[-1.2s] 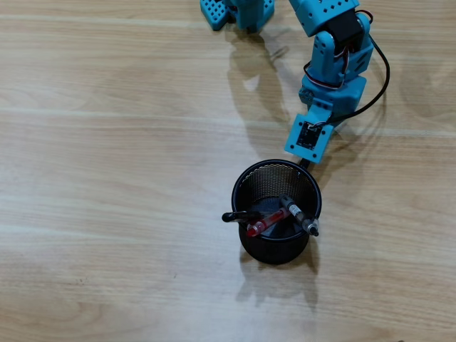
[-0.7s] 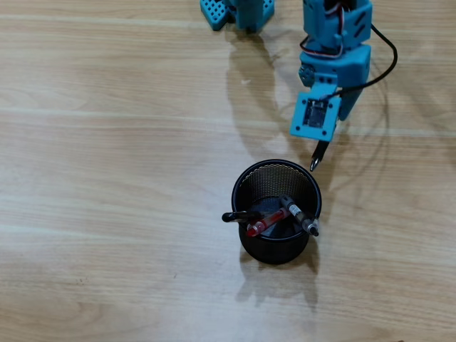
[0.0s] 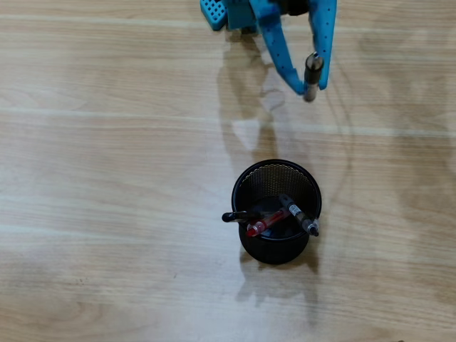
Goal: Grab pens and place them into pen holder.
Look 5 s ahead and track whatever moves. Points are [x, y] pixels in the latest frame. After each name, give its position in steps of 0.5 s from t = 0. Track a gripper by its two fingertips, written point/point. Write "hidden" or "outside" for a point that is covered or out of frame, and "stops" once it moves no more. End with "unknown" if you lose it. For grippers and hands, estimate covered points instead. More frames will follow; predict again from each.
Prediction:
black and clear pen: [312, 78] [289, 148] [283, 186] [284, 212] stops
gripper: [318, 93]/[310, 95] [294, 163]/[287, 164] [288, 188]/[281, 189] [287, 190]/[275, 191] [249, 126]/[248, 126] [216, 97]/[216, 97] [221, 99]/[221, 99] [222, 98]/[222, 98] [223, 99]/[222, 99] [227, 97]/[227, 97] [227, 97]/[227, 97]

